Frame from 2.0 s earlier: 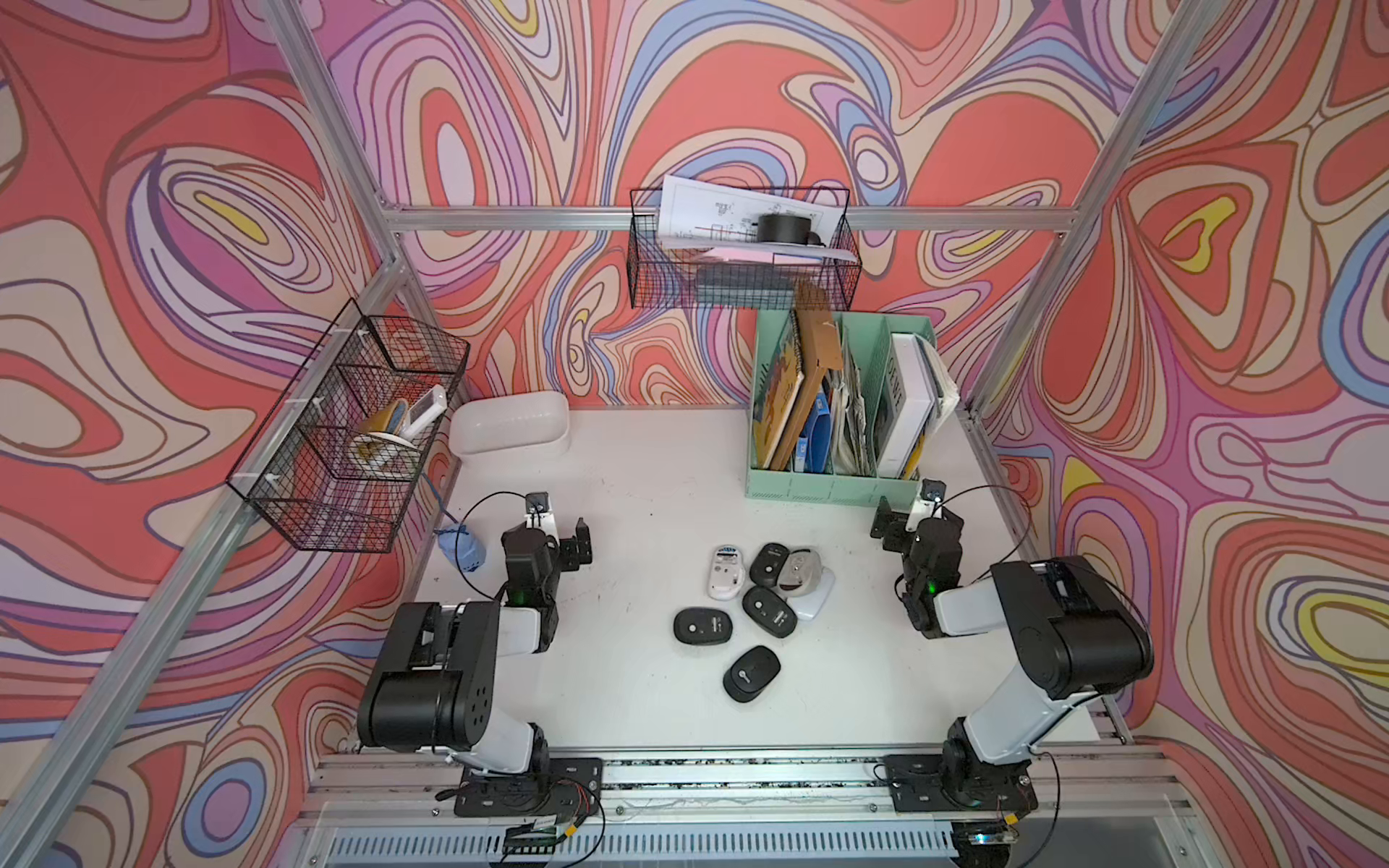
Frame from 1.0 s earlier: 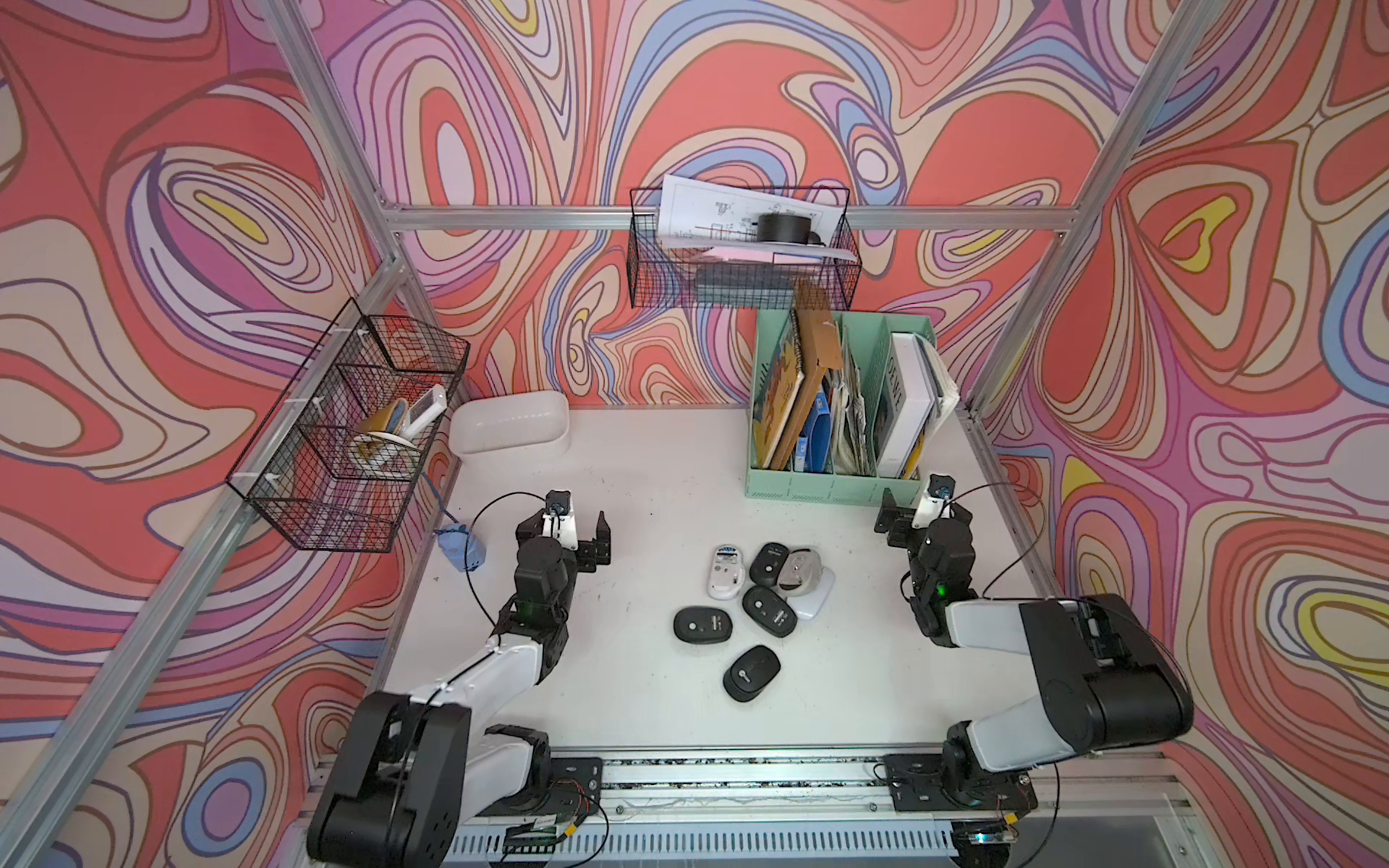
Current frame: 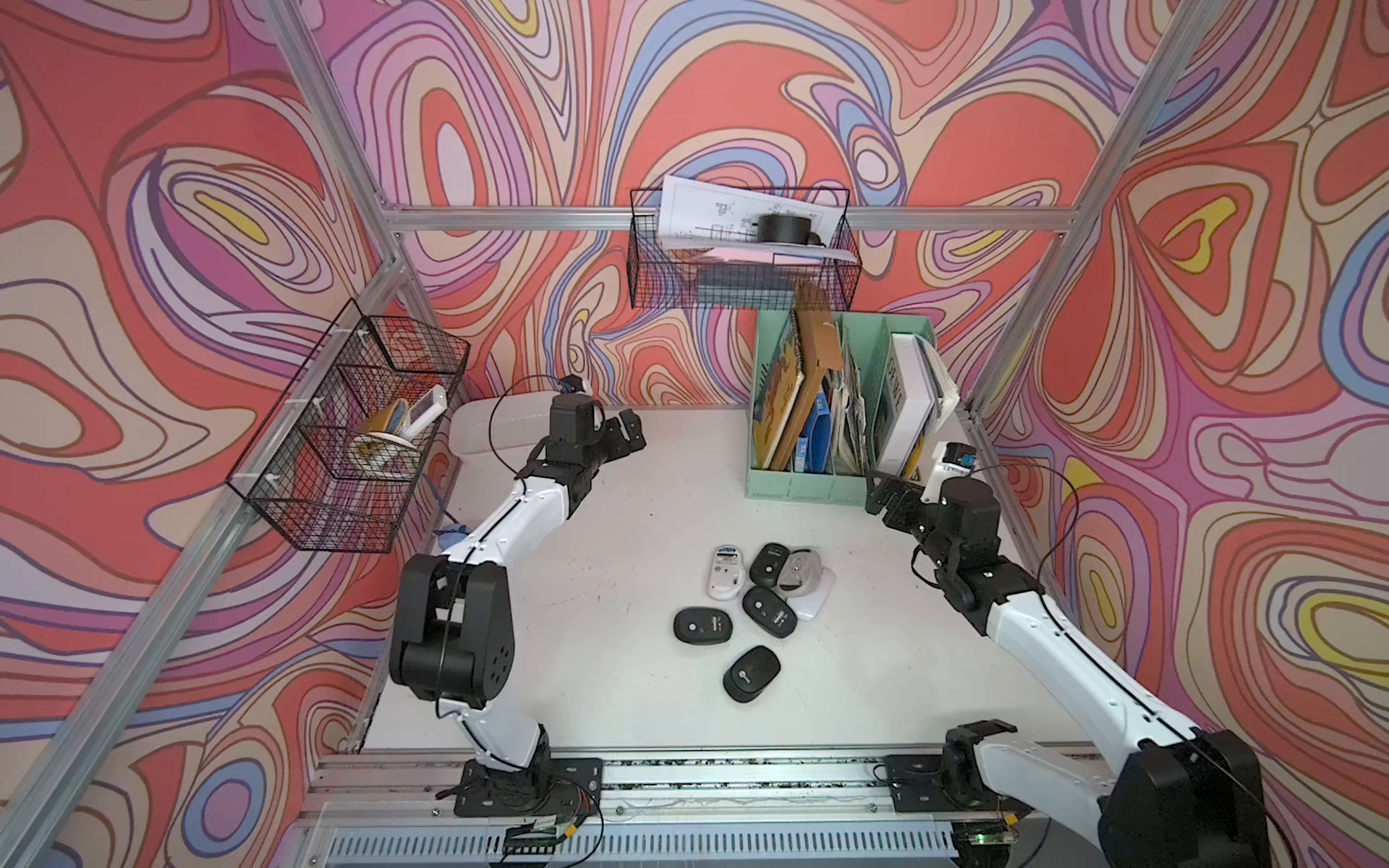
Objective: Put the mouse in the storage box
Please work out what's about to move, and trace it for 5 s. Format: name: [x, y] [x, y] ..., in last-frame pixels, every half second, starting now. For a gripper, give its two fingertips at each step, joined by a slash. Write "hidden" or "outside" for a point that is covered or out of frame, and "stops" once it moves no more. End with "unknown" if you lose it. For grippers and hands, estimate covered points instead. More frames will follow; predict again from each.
white plastic storage box: [510, 425] [510, 425] [510, 425] [507, 427] [508, 434] [522, 442] [539, 449] [589, 484] [647, 506] stops
robot's left gripper: [593, 435]/[639, 420] [568, 413]/[616, 411] [556, 421]/[601, 423] [561, 433]/[602, 432] [577, 443]/[611, 442] [586, 441]/[606, 441] [604, 454]/[611, 453] [650, 494]/[656, 493] [706, 525]/[720, 525] [730, 513]/[770, 523] [782, 558]/[825, 589]
robot's right gripper: [871, 475]/[919, 489] [858, 492]/[904, 505] [850, 498]/[893, 511] [843, 503]/[886, 516] [843, 504]/[885, 516] [843, 505]/[886, 517] [845, 504]/[887, 516] [847, 506]/[889, 519] [852, 510]/[894, 525] [868, 513]/[913, 530] [908, 518]/[956, 544]

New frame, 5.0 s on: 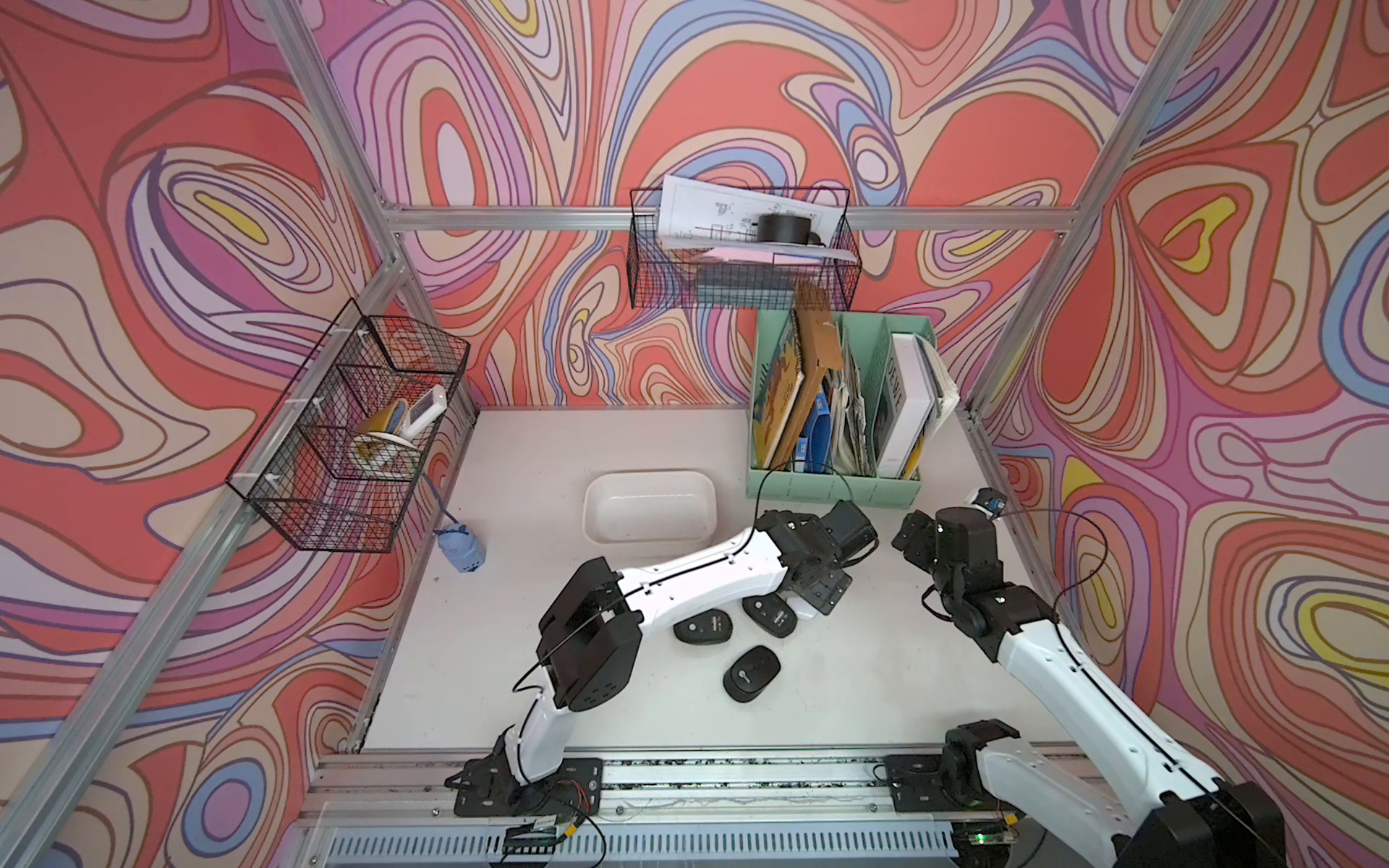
robot's left gripper: [784, 558]/[827, 590] [790, 560]/[825, 592] [792, 569]/[806, 582] [754, 531]/[775, 537] [691, 518]/[709, 512] [687, 510]/[703, 502] [679, 527]/[707, 510] [640, 517]/[683, 496] [605, 548]/[652, 528] [598, 561]/[647, 542] [581, 556]/[631, 536]
robot's right gripper: [909, 519]/[957, 546] [933, 521]/[980, 553] [935, 524]/[982, 557] [915, 529]/[960, 557] [864, 527]/[910, 545] [815, 529]/[861, 540] [761, 537]/[804, 542] [732, 559]/[765, 564] [716, 570]/[742, 573] stops

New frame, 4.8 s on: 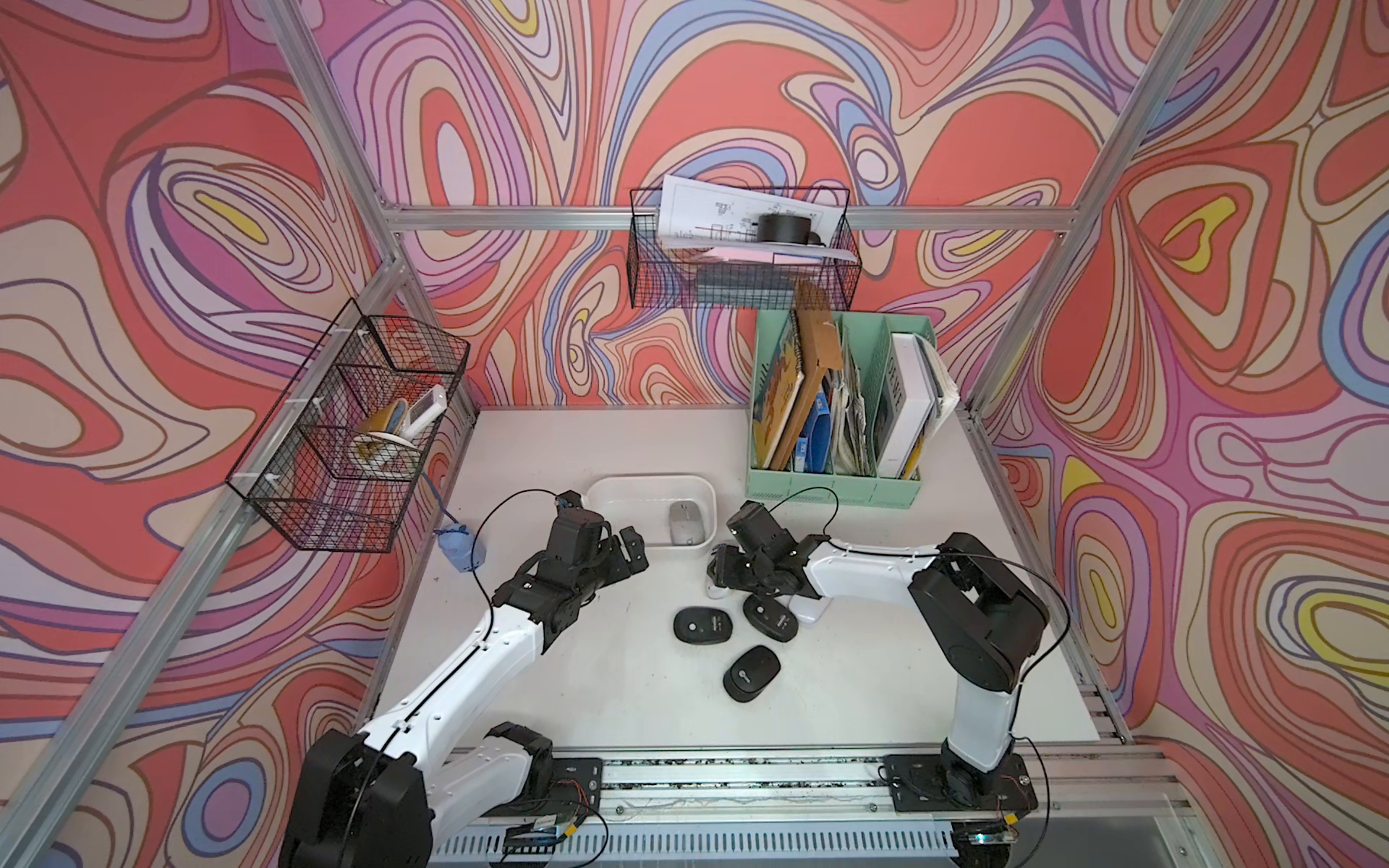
white plastic storage box: [649, 508] [649, 508] [649, 508] [647, 514] [654, 525] [681, 534] [690, 536] stops
gray mouse: [686, 521] [686, 521] [686, 521] [684, 527] [689, 531] [713, 535] hidden hidden hidden hidden hidden
white mouse with label: [725, 571] [733, 545] [738, 527] hidden hidden hidden hidden hidden hidden hidden hidden
robot's left gripper: [591, 560]/[640, 541] [558, 557]/[609, 534] [539, 563]/[592, 538] [540, 566]/[593, 541] [541, 568]/[594, 544] [543, 573]/[596, 549] [542, 574]/[595, 550] [530, 576]/[583, 549] [531, 579]/[583, 551] [529, 582]/[581, 554] [548, 583]/[598, 555]
robot's right gripper: [710, 571]/[733, 574] [733, 568]/[749, 570] [705, 506]/[722, 505] [673, 524]/[689, 522] [698, 523]/[715, 521] [735, 532]/[752, 530] [691, 518]/[708, 513] [680, 545]/[696, 537] [693, 539]/[708, 530] [679, 548]/[704, 532] [675, 534]/[716, 518]

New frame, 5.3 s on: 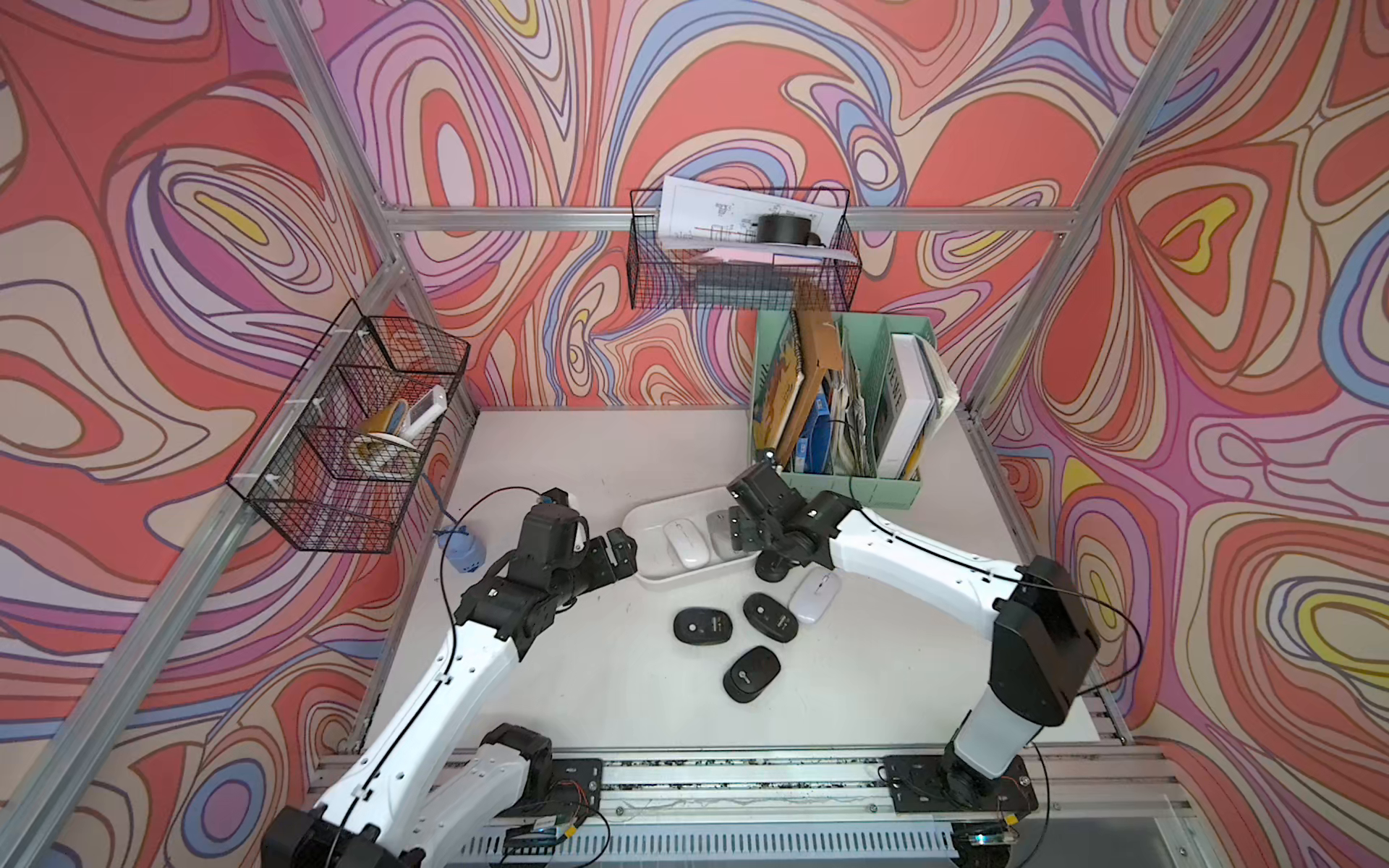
flat white mouse: [814, 592] [814, 592] [814, 592] [814, 592] [825, 583] [834, 575] stops
black mouse: [770, 616] [770, 616] [770, 616] [770, 616] [778, 612] [799, 605] [805, 605] hidden hidden hidden hidden
robot's left gripper: [586, 564]/[635, 545] [671, 623]/[727, 628] [732, 617]/[783, 624] [735, 623]/[784, 626] [756, 618]/[794, 617] [785, 608]/[808, 607] [794, 609]/[814, 608] [767, 589]/[786, 593] [676, 549]/[696, 556] [660, 535]/[676, 546] [655, 534]/[668, 544]
robot's right gripper: [740, 522]/[785, 516] [823, 533]/[868, 538] [862, 534]/[909, 543] [869, 535]/[916, 546] [868, 537]/[915, 548] [866, 539]/[913, 549] [865, 539]/[911, 550] [866, 542]/[910, 553] [857, 545]/[899, 555] [853, 538]/[895, 548] [870, 536]/[914, 552]

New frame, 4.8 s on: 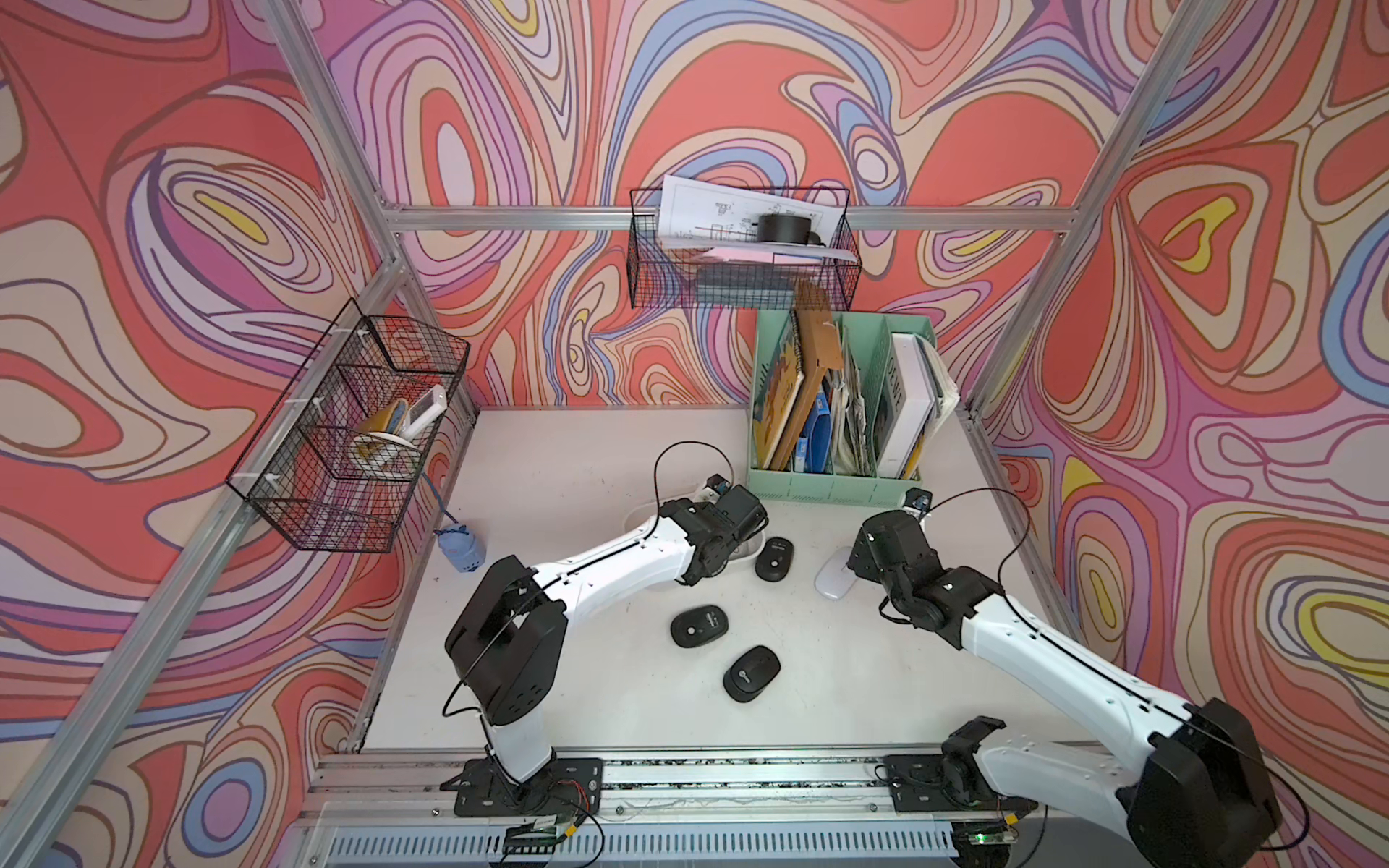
black mouse: [773, 560] [773, 560] [774, 560] [775, 560] [775, 560] [775, 560] [775, 560] [770, 558] [785, 554] [741, 526] hidden
robot's left gripper: [659, 529]/[674, 539] [654, 542]/[667, 552] [655, 545]/[682, 563] [654, 532]/[699, 550] [582, 566]/[640, 561] [577, 577]/[634, 569] [577, 577]/[633, 569] [576, 580]/[632, 573] [576, 580]/[632, 571] [563, 581]/[619, 567] [549, 590]/[605, 574]
robot's right gripper: [861, 539]/[904, 551] [867, 541]/[911, 557] [868, 543]/[912, 559] [857, 539]/[900, 553] [803, 543]/[843, 553] [774, 544]/[805, 554] [763, 547]/[789, 556] [765, 545]/[779, 551] [783, 546]/[794, 549] [746, 500]/[758, 497] [714, 504]/[724, 497]

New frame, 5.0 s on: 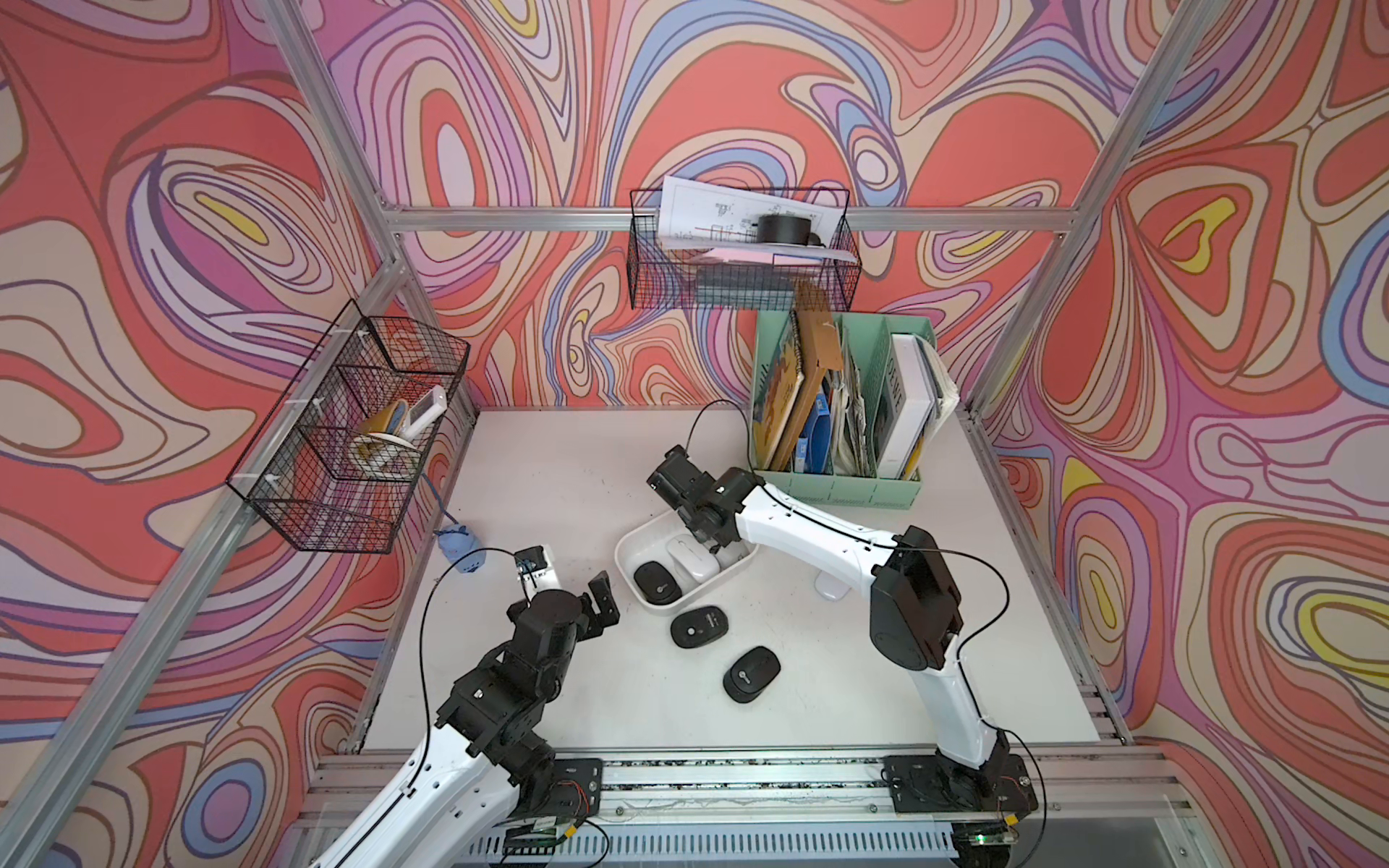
black mouse: [751, 673] [751, 673] [751, 673] [751, 673] [751, 673] [751, 673] [751, 673] [754, 678] [757, 677] [751, 609] [714, 565]
robot's left gripper: [549, 590]/[605, 574] [546, 592]/[602, 575] [546, 593]/[602, 576] [568, 583]/[625, 567] [622, 592]/[680, 587] [696, 652]/[746, 691] [720, 660]/[758, 705] [734, 669]/[765, 706] [739, 671]/[762, 698] [747, 613]/[777, 635] [691, 565]/[723, 572]
robot's right gripper: [714, 504]/[724, 497] [717, 512]/[725, 503] [694, 529]/[711, 506] [703, 520]/[733, 499] [799, 525]/[841, 520] [859, 524]/[905, 538] [875, 521]/[922, 540] [876, 525]/[922, 544] [876, 530]/[922, 549] stops

